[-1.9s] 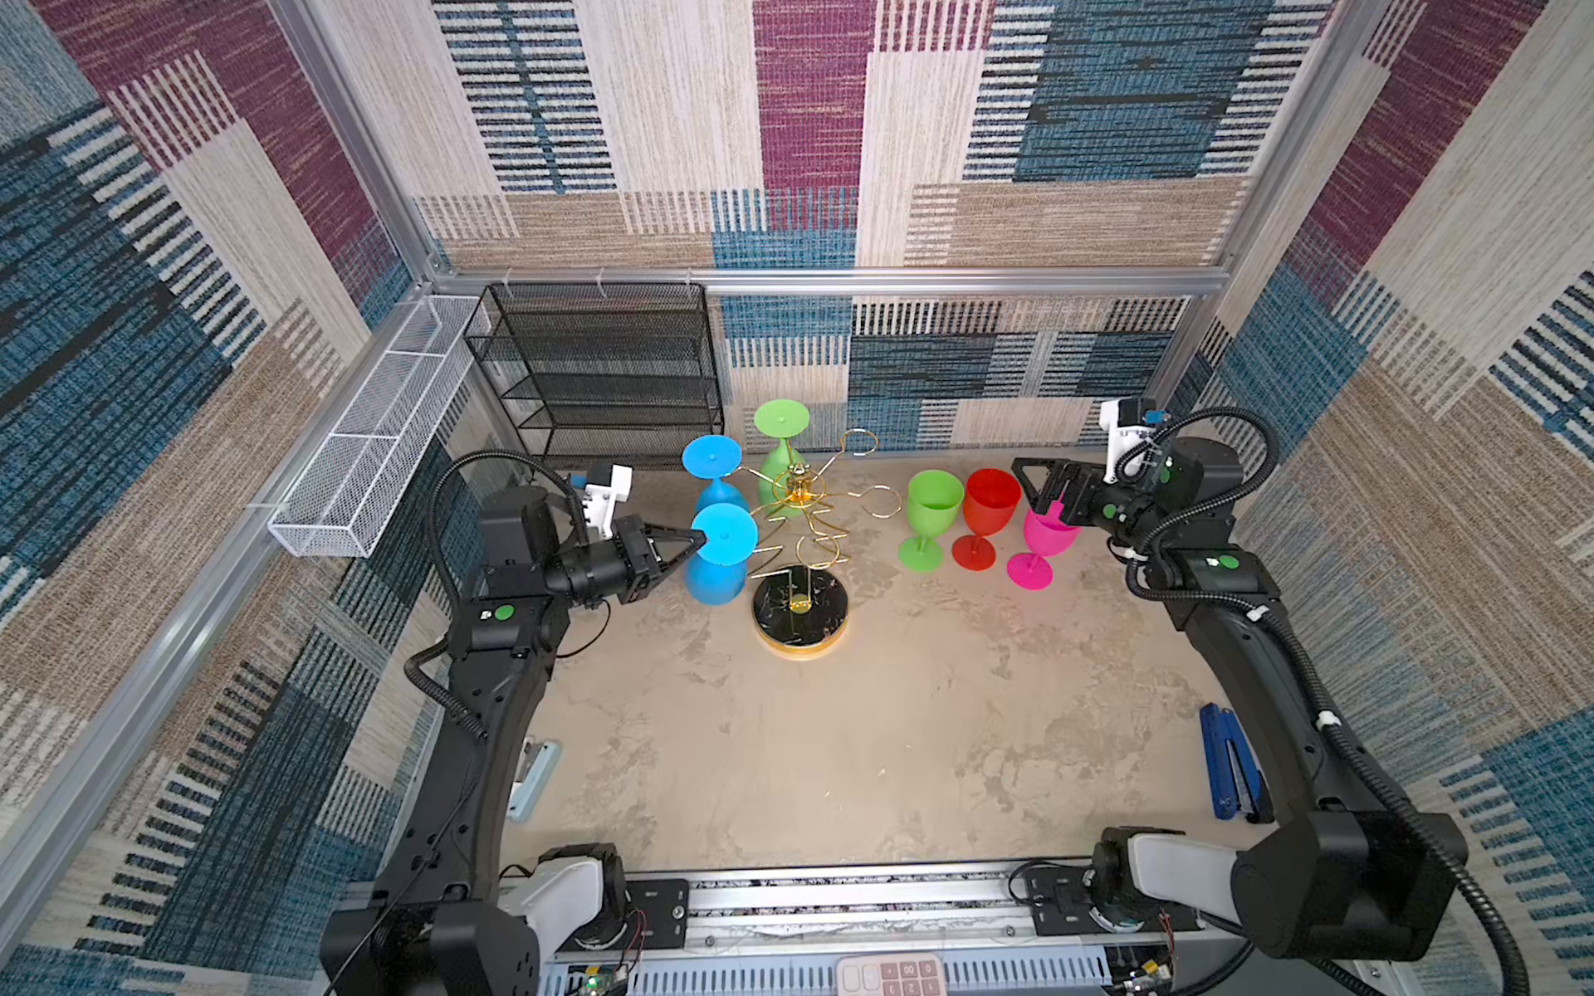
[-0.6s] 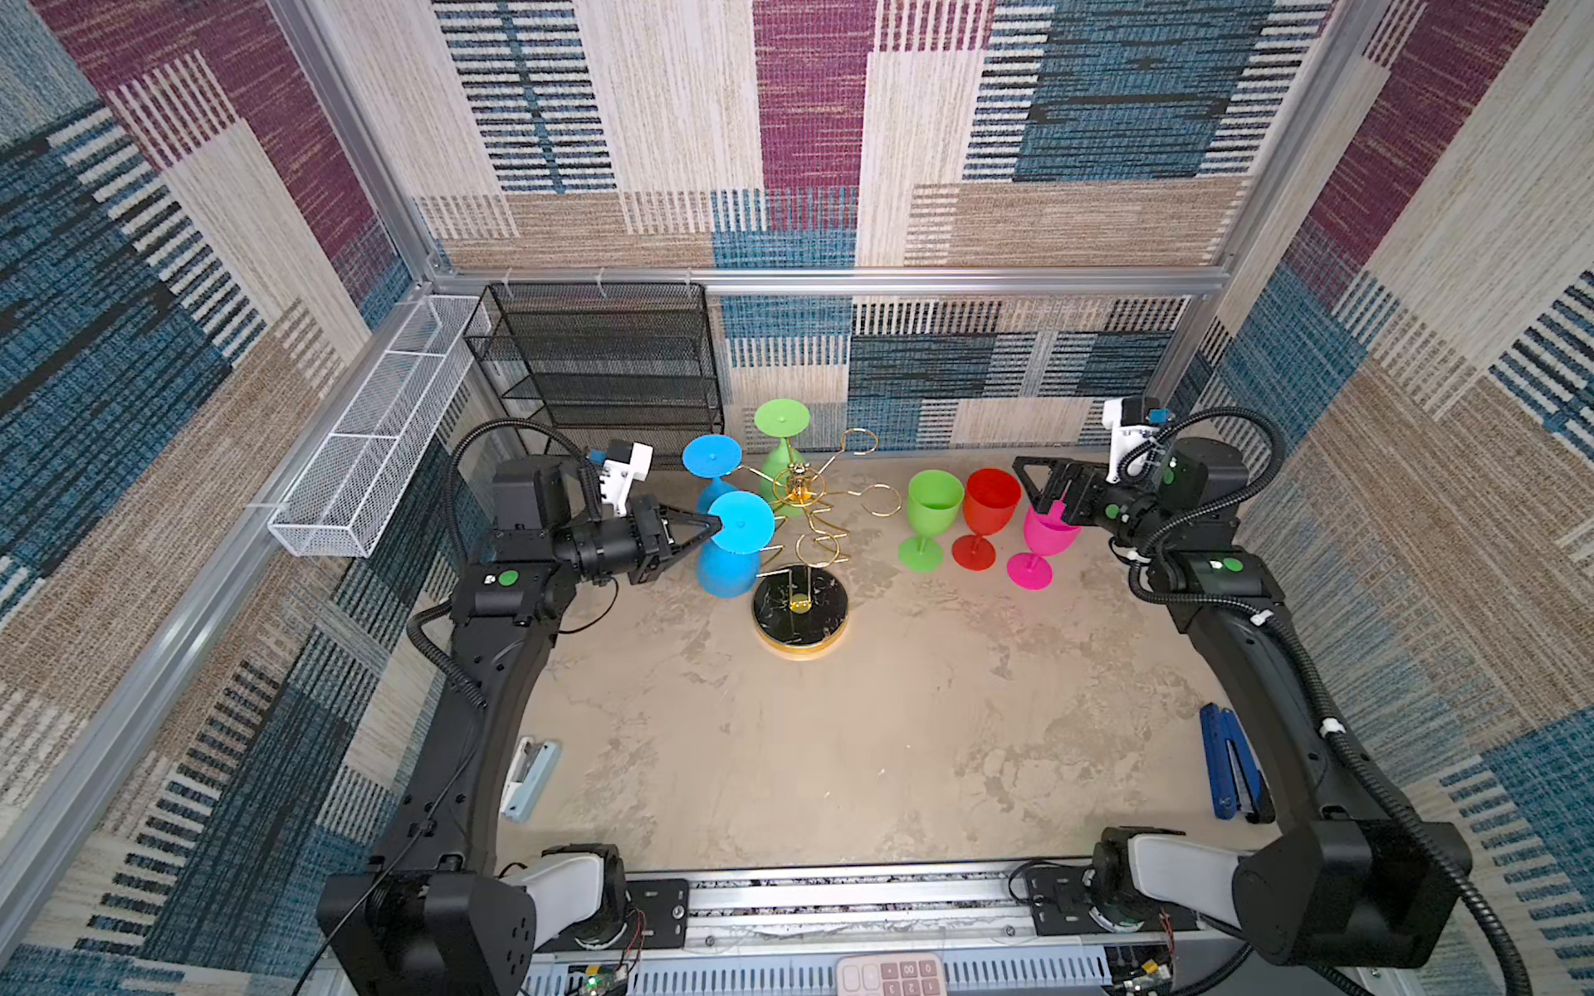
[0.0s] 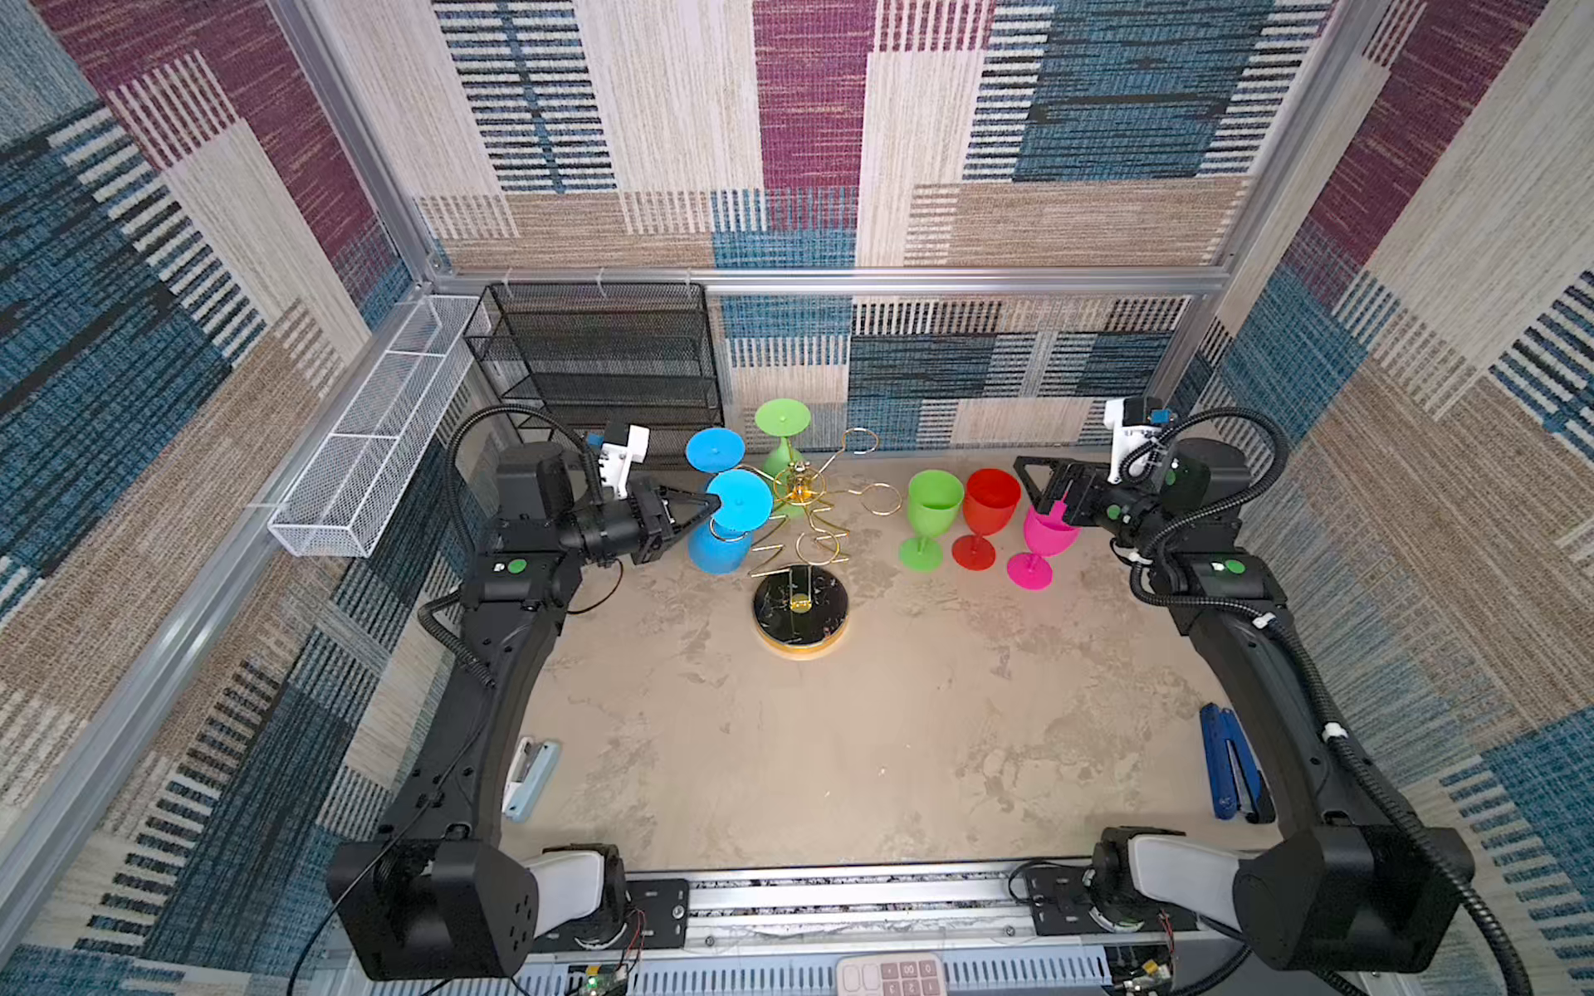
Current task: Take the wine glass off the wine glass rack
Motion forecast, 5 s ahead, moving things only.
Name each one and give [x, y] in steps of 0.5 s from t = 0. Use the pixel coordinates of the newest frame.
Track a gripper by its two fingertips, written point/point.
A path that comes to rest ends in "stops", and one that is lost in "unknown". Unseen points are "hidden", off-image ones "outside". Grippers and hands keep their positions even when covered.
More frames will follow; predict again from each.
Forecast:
blue wine glass: [730, 520] [738, 510] [742, 506] [738, 511] [740, 509] [742, 505] [734, 501] [714, 492] [672, 472] [640, 436] [682, 406]
robot's left gripper: [719, 503]/[720, 502] [724, 492]/[725, 491] [732, 489]/[733, 489] [730, 498]/[731, 497] [736, 491]/[737, 491] [739, 489]/[740, 488] [740, 480]/[741, 480] [727, 475]/[728, 475] [662, 466]/[663, 465] [619, 426]/[619, 426] [654, 406]/[654, 405]
robot's right gripper: [1018, 461]/[1068, 466] [1019, 462]/[1068, 467] [1020, 462]/[1070, 467] [1020, 462]/[1070, 468] [1019, 464]/[1068, 470] [1018, 464]/[1067, 470] [1018, 464]/[1068, 469] [1021, 463]/[1072, 468] [1022, 463]/[1073, 467] [1023, 457]/[1074, 453] [965, 452]/[1016, 414]

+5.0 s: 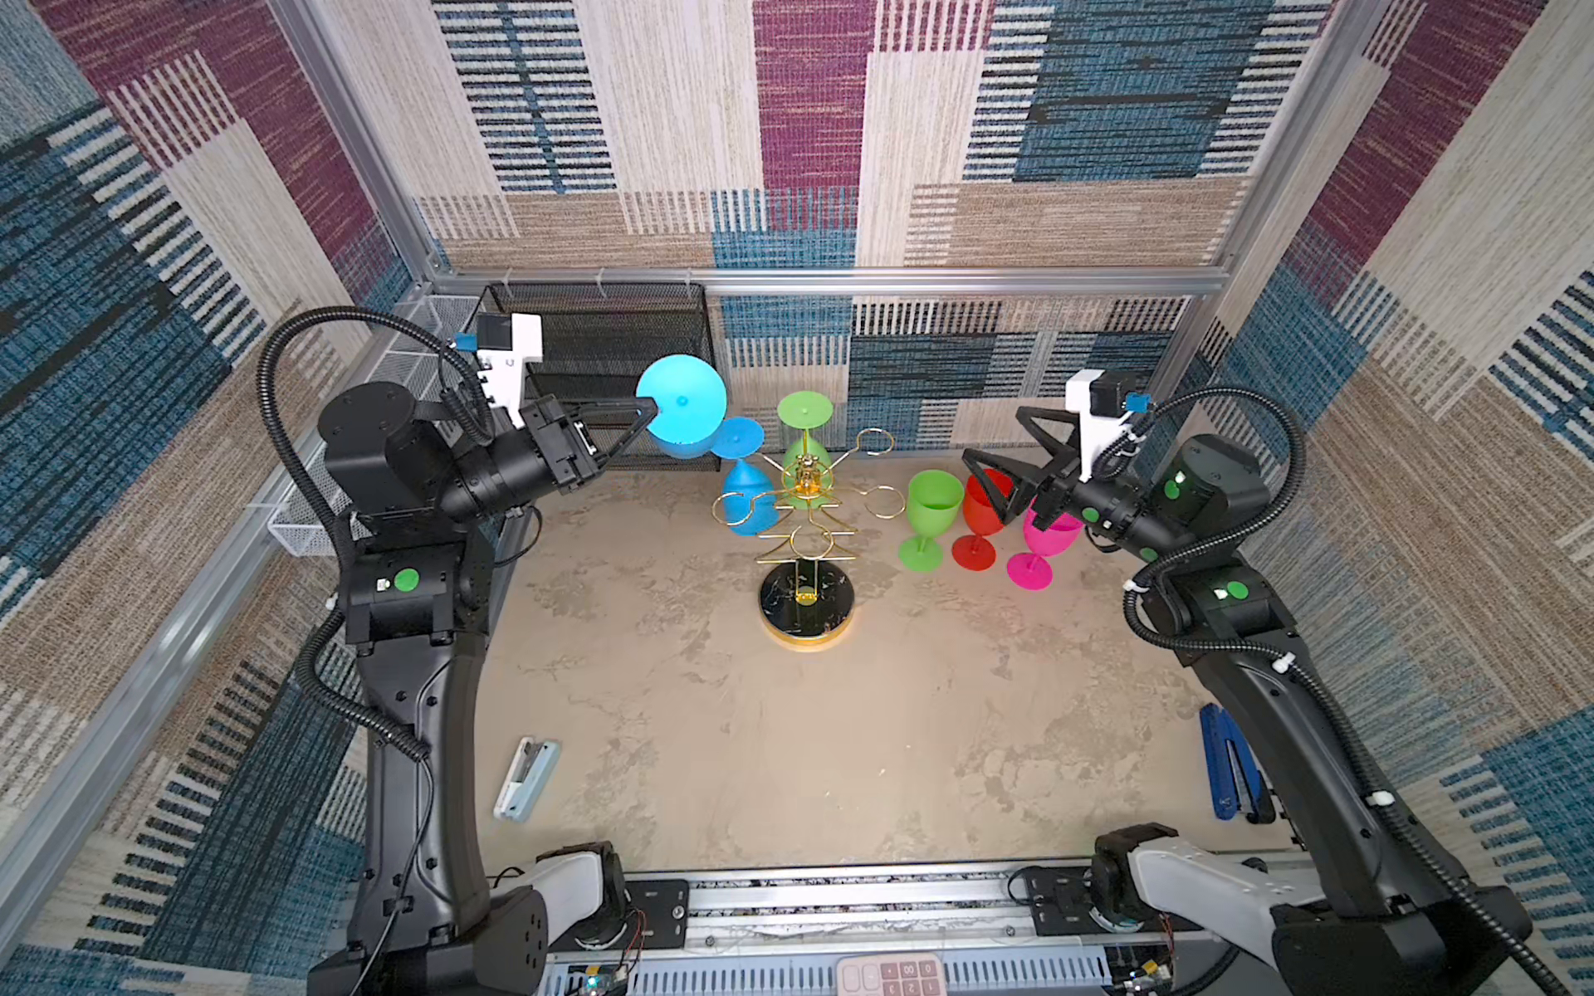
blue wine glass: [682, 406] [782, 418] [822, 426] [828, 424] [833, 422] [834, 421] [839, 415] [852, 425] [870, 447] [879, 468] [867, 481]
robot's left gripper: [654, 406]/[654, 405] [746, 414]/[747, 414] [785, 417]/[785, 416] [792, 416]/[792, 415] [796, 414]/[796, 413] [796, 414]/[796, 413] [796, 411]/[795, 410] [776, 413]/[783, 410] [789, 396]/[806, 413] [810, 399]/[823, 428] [820, 405]/[831, 433]
robot's right gripper: [965, 452]/[1016, 414] [879, 480]/[923, 407] [832, 474]/[870, 399] [805, 471]/[840, 397] [808, 460]/[837, 402] [808, 465]/[843, 397] [813, 457]/[838, 409] [845, 444]/[880, 403] [881, 466]/[921, 436] [862, 496]/[896, 469] [847, 509]/[878, 484]

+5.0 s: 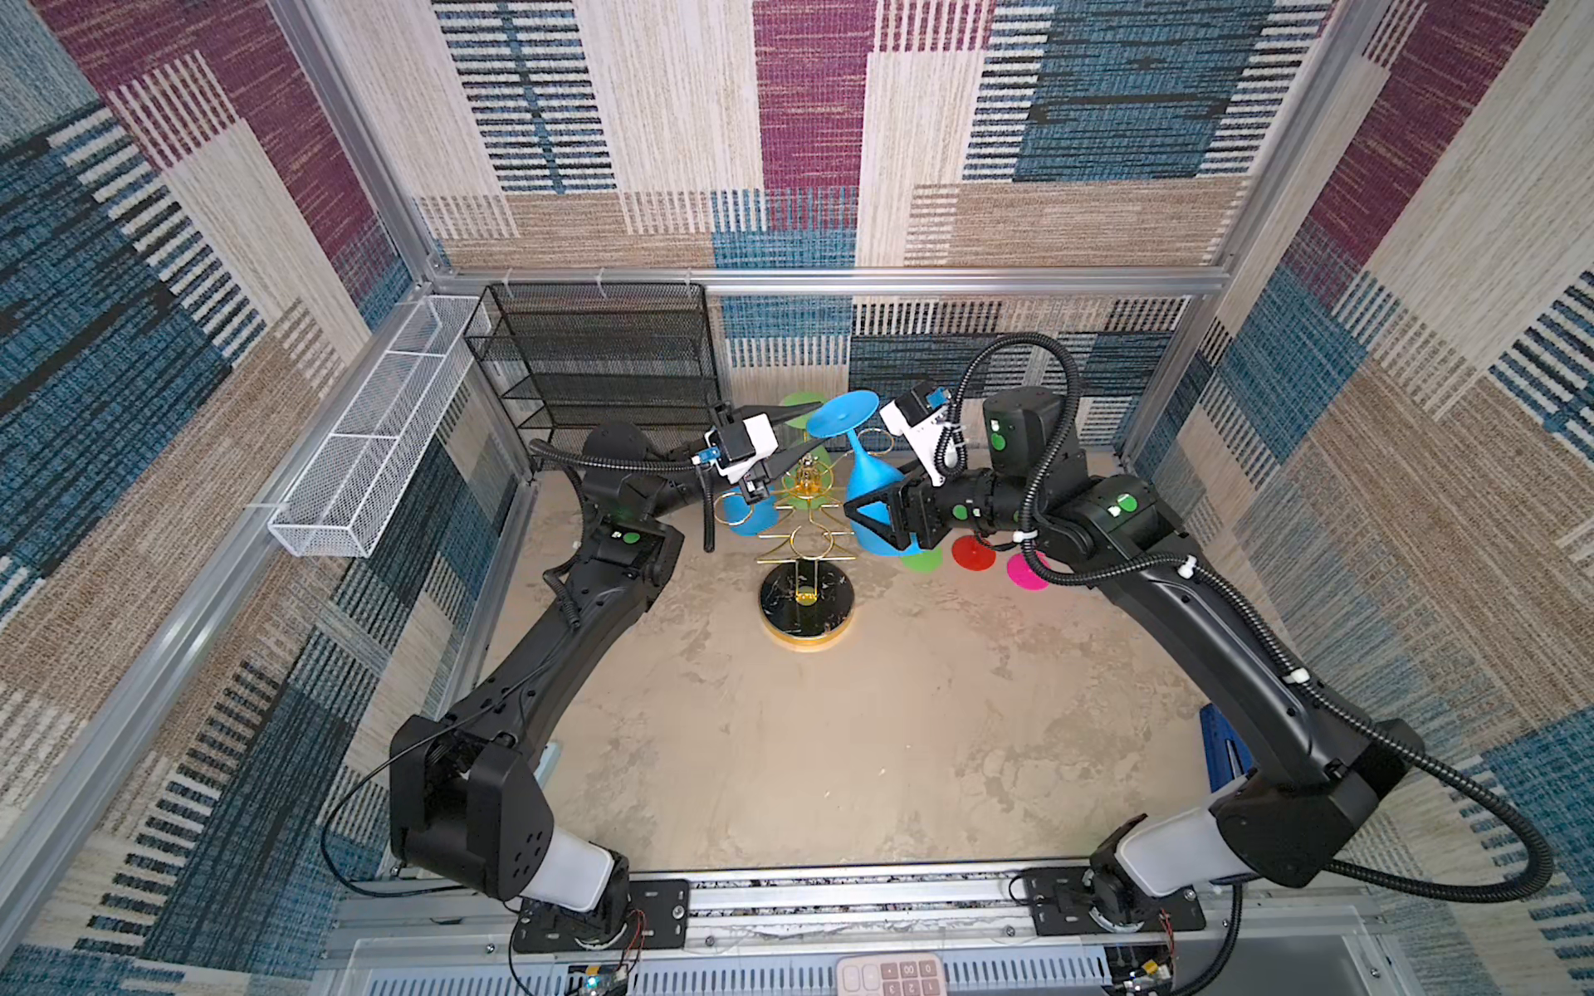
blue wine glass: [867, 481] [869, 488] [870, 466] [872, 445] [869, 443] [873, 443] [893, 426] [960, 449] [1020, 502] [999, 574] [967, 584]
robot's left gripper: [820, 405]/[831, 433] [829, 425]/[830, 427] [822, 418]/[823, 420] [791, 394]/[792, 396] [786, 402]/[788, 403] [789, 406]/[791, 407] [772, 405]/[787, 414] [679, 399]/[711, 406] [627, 446]/[668, 449] [589, 459]/[631, 454] [590, 466]/[631, 462]
robot's right gripper: [847, 509]/[878, 484] [843, 513]/[873, 491] [855, 500]/[899, 465] [939, 467]/[987, 433] [942, 464]/[974, 445] [915, 448]/[923, 443] [924, 432]/[926, 431] [1049, 405]/[1053, 405] [1071, 501]/[1075, 501] [1035, 584]/[1038, 584] [1000, 580]/[1002, 580]

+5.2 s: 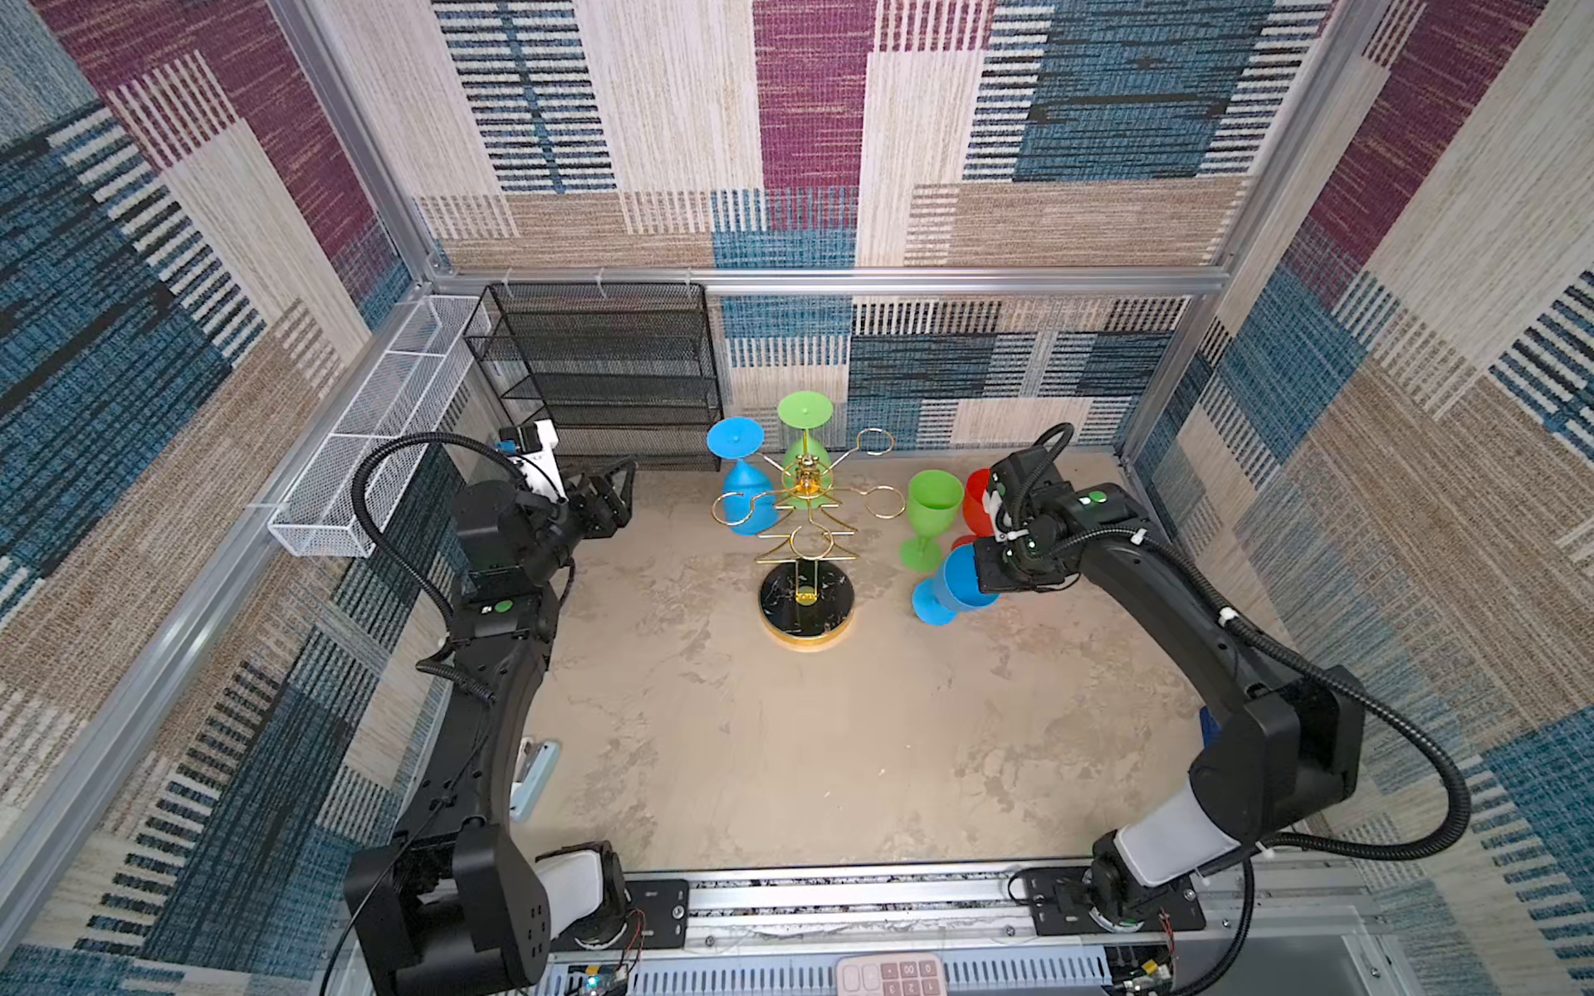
blue wine glass: [745, 478] [745, 478] [745, 478] [745, 478] [745, 478] [745, 478] [745, 478] [742, 476] [742, 458] stops
robot's left gripper: [590, 467]/[631, 463] [592, 468]/[632, 464] [592, 469]/[632, 465] [600, 458]/[635, 453] [676, 457]/[689, 443] [706, 453]/[721, 438] [712, 450]/[725, 438] [717, 445]/[722, 440] [717, 442]/[719, 440] [717, 435]/[718, 435] [722, 429]/[723, 428]
robot's right gripper: [990, 579]/[993, 579] [977, 570]/[980, 570] [966, 556]/[980, 554] [944, 505]/[997, 499] [943, 482]/[1004, 474] stops

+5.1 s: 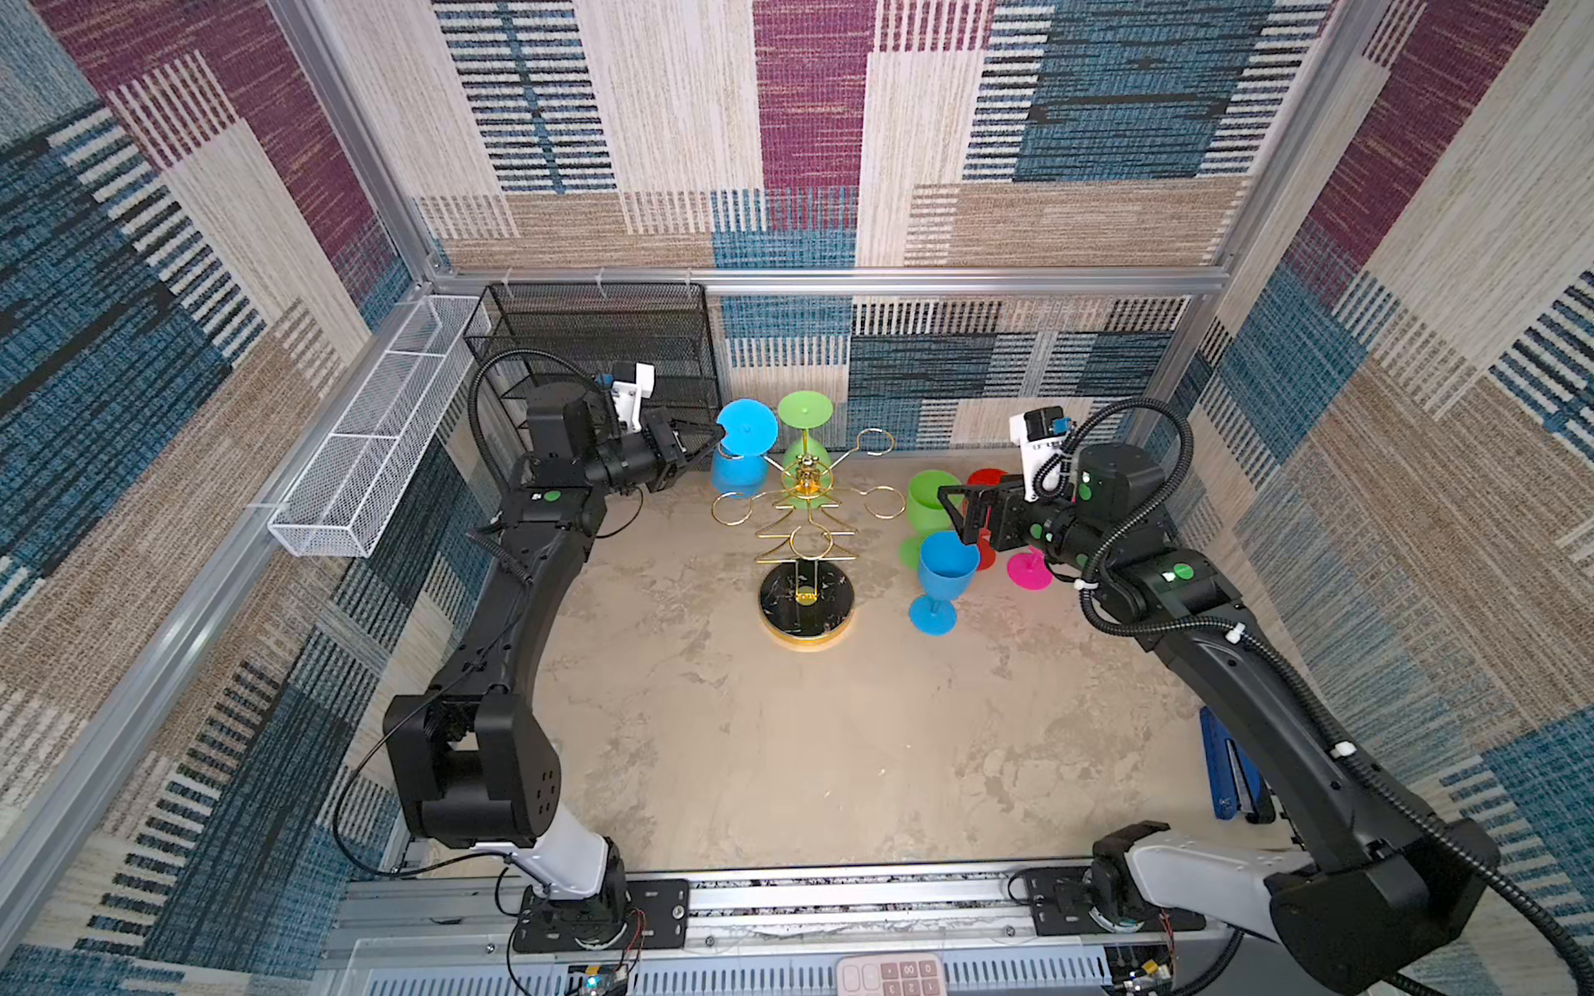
blue wine glass: [742, 446] [753, 455] [762, 456] [767, 446] [737, 436] [721, 402] [706, 369] [714, 353] [755, 364] [797, 374] [822, 383]
robot's left gripper: [724, 431]/[724, 431] [733, 441]/[733, 440] [745, 440]/[746, 439] [748, 429]/[748, 429] [721, 416]/[721, 416] [655, 394]/[655, 393] [644, 355]/[645, 354] [698, 346]/[698, 345] [748, 358]/[747, 358] [770, 366]/[770, 366] [772, 367]/[772, 367]
robot's right gripper: [940, 491]/[999, 482] [939, 496]/[997, 486] [940, 497]/[998, 487] [942, 498]/[1000, 488] [943, 498]/[1001, 489] [940, 494]/[997, 484] [923, 472]/[976, 446] [865, 459]/[912, 405] [843, 449]/[889, 379] [815, 431]/[858, 362] [800, 427]/[838, 365]

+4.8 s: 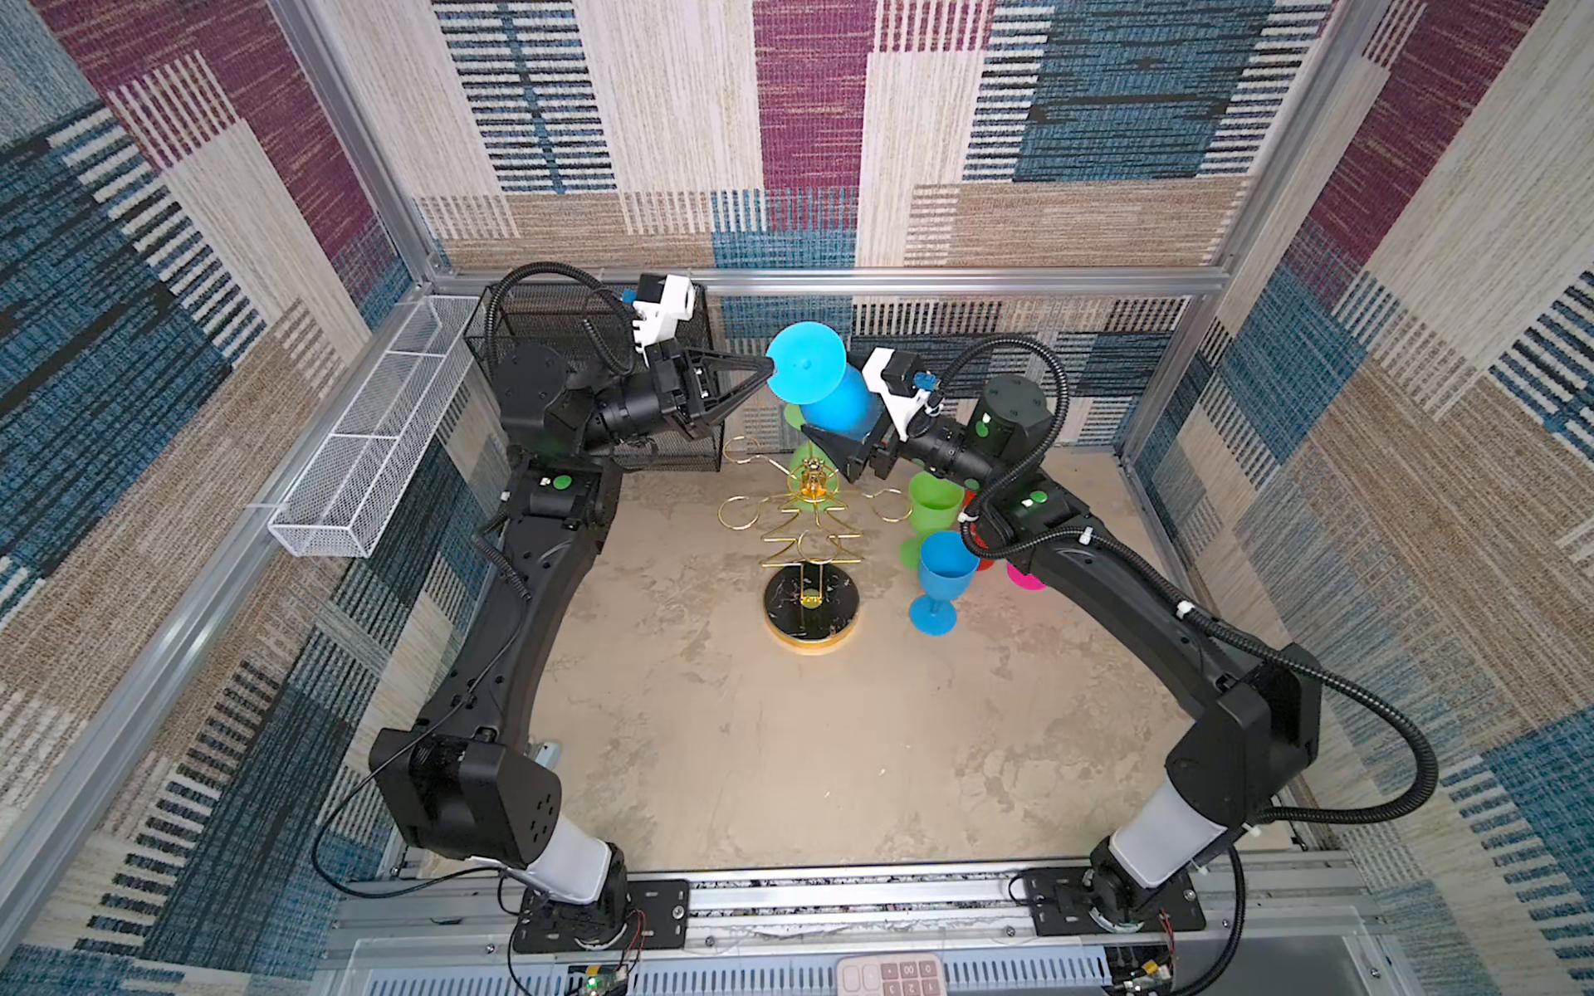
blue wine glass: [822, 381] [820, 380] [818, 378] [838, 372] [869, 392] [902, 431] [884, 464] [868, 477] [865, 485] [868, 487] [869, 466]
robot's left gripper: [772, 366]/[771, 366] [771, 364]/[771, 363] [772, 364]/[772, 363] [775, 365]/[774, 361] [768, 358]/[767, 354] [775, 380]/[788, 396] [801, 390]/[813, 417] [811, 399]/[822, 429] [821, 415]/[825, 425] [819, 417]/[820, 421] [789, 394]/[791, 396]
robot's right gripper: [803, 425]/[846, 358] [797, 421]/[835, 361] [792, 413]/[825, 361] [801, 420]/[832, 373] [841, 424]/[878, 383] [875, 473]/[913, 441] [859, 504]/[893, 476] [840, 511]/[871, 483] [830, 518]/[859, 491] [831, 518]/[868, 484] [909, 462]/[955, 423]

